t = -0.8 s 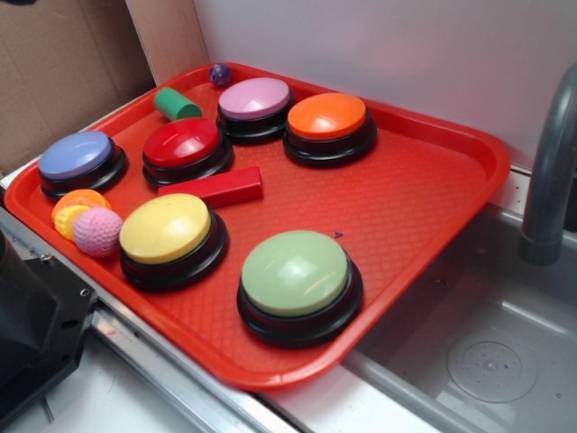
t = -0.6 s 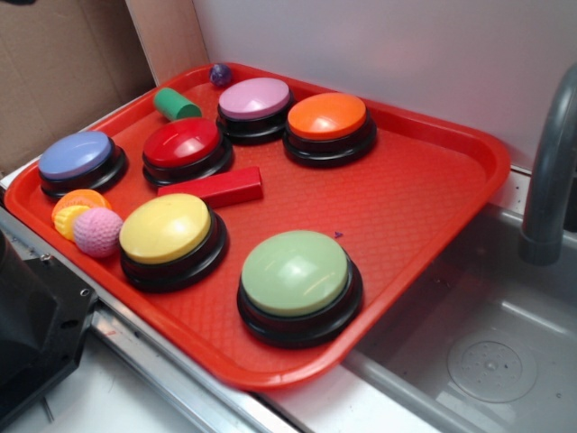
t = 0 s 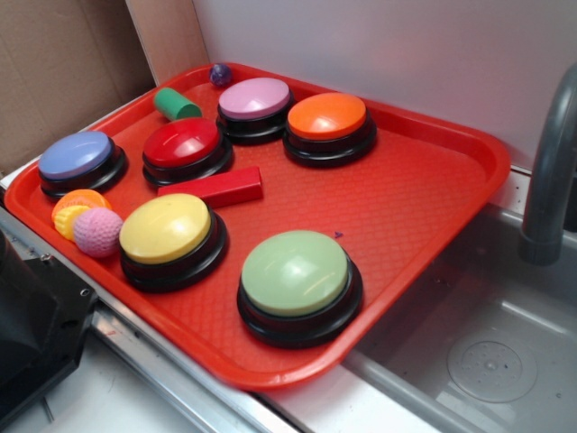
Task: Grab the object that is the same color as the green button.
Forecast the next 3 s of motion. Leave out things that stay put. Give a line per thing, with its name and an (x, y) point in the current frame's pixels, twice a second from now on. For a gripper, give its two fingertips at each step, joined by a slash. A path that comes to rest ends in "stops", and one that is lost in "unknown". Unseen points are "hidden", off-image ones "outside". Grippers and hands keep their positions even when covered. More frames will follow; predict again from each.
green cylinder: (178, 106) (178, 106) (178, 106) (178, 106) (178, 106) (168, 78) (162, 61)
robot's right gripper: outside/(72, 0) (68, 15)/(135, 5) (114, 65)/(173, 47) (143, 112)/(194, 91) (156, 124)/(204, 101) (156, 115)/(193, 100) (156, 42)/(197, 28)

